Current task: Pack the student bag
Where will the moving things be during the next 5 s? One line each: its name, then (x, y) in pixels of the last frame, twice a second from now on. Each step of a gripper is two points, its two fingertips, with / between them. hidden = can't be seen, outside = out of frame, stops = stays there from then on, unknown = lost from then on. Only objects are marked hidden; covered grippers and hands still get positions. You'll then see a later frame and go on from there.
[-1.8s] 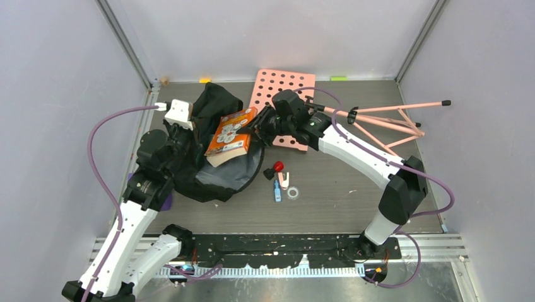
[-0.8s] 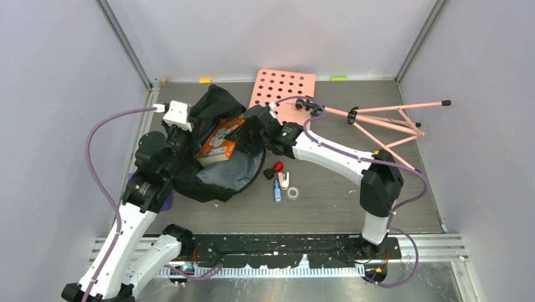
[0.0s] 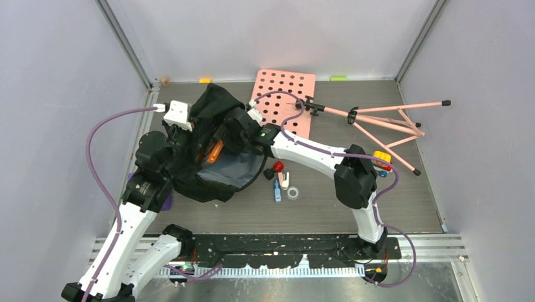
robot's left gripper: (199, 118)/(200, 118) (200, 118)/(200, 118) (200, 118)/(201, 118) (200, 118)/(201, 118) (200, 118)/(201, 118) (203, 118)/(203, 119) (206, 120)/(221, 131) (193, 125)/(213, 135) (198, 130)/(207, 134) (197, 133)/(198, 134) (193, 138)/(193, 139)
robot's right gripper: (212, 136)/(224, 145) (217, 125)/(231, 131) (254, 129)/(274, 132) (256, 154)/(273, 157) (245, 162)/(251, 163) (243, 136)/(243, 136) (230, 114)/(230, 114) (228, 110)/(228, 110) (227, 108)/(228, 109) (237, 112)/(250, 113) (223, 168)/(232, 155)

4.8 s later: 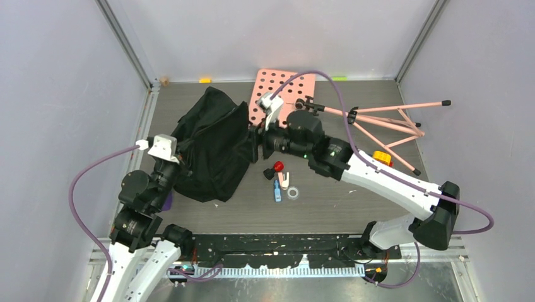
robot's left gripper: (192, 138)/(193, 139) (194, 138)/(195, 138) (194, 138)/(195, 138) (194, 138)/(195, 138) (195, 138)/(195, 138) (176, 130)/(196, 134) (160, 137)/(185, 141) (162, 149)/(186, 155) (183, 154)/(201, 160) (199, 151)/(201, 152) (193, 153)/(194, 153)
robot's right gripper: (234, 149)/(245, 139) (200, 194)/(206, 182) (199, 190)/(204, 181) (196, 187)/(201, 178) (196, 184)/(196, 184) (191, 180)/(192, 180) (197, 162)/(198, 162) (201, 153)/(201, 153) (198, 145)/(198, 145) (197, 140)/(197, 140) (206, 124)/(206, 124)

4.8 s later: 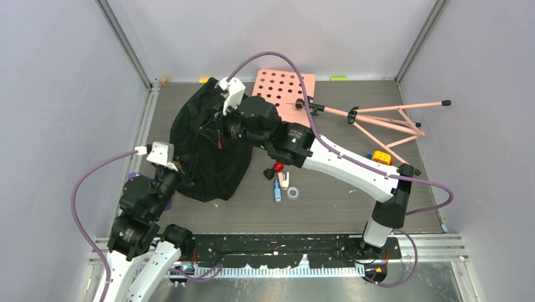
robot's left gripper: (196, 152)/(197, 152) (190, 155)/(191, 155) (184, 159)/(185, 159) (187, 112)/(206, 122) (206, 100)/(222, 110) (207, 109)/(207, 109) stops
robot's right gripper: (202, 129)/(202, 129) (213, 114)/(214, 114) (222, 106)/(222, 105) (224, 104)/(224, 104) (223, 104)/(224, 104) (226, 103)/(227, 103) (238, 101)/(238, 101) (242, 106)/(242, 106) (246, 111)/(246, 111) (244, 119)/(244, 119) (240, 120)/(240, 120)

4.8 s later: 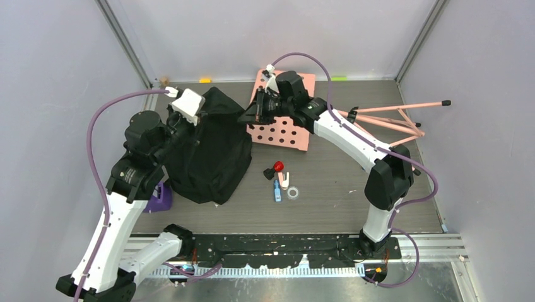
robot's left gripper: (205, 112)/(206, 113) (202, 112)/(203, 112) (199, 111)/(200, 111) (198, 109)/(199, 110) (188, 107)/(200, 112) (169, 123)/(199, 135) (170, 150)/(198, 162) (180, 156)/(201, 166) (190, 160)/(190, 160) (186, 158)/(187, 158) (185, 157)/(185, 157)
robot's right gripper: (240, 121)/(240, 121) (249, 116)/(249, 116) (252, 125)/(252, 125) (253, 128)/(253, 128) (264, 126)/(276, 129) (248, 173)/(259, 165) (225, 202)/(234, 194) (216, 197)/(224, 190) (220, 189)/(220, 189) (227, 183)/(227, 183) (240, 165)/(240, 165)

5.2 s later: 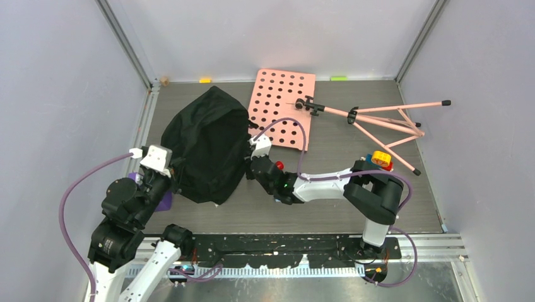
robot's left gripper: (184, 157)/(185, 157) (185, 155)/(185, 155) (167, 143)/(196, 155) (201, 105)/(226, 121) (261, 130)/(278, 154) (238, 152)/(251, 173) (234, 151)/(245, 170) (231, 151)/(236, 159) (228, 156)/(229, 157) stops
robot's right gripper: (246, 159)/(246, 159) (258, 146)/(258, 146) (257, 148)/(267, 145) (271, 135)/(288, 133) (292, 135)/(309, 136) (295, 139)/(311, 141) (295, 139)/(311, 142) (296, 139)/(310, 142) (274, 150)/(285, 155) (239, 163)/(252, 167) (243, 166)/(243, 166)

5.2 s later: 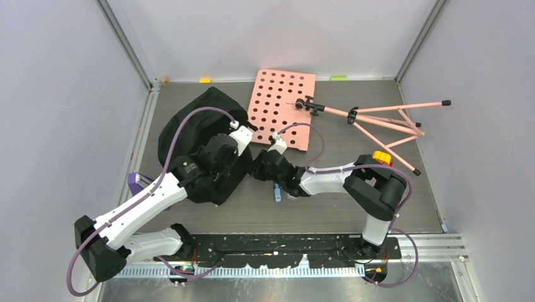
robot's right gripper: (247, 167)/(247, 167) (262, 168)/(275, 167) (232, 172)/(247, 172) (218, 170)/(231, 172) (215, 168)/(227, 173) (218, 170)/(218, 170) (236, 175)/(236, 175) (241, 186)/(241, 186) (241, 178)/(254, 176) (287, 147)/(305, 149) (280, 161)/(296, 165)

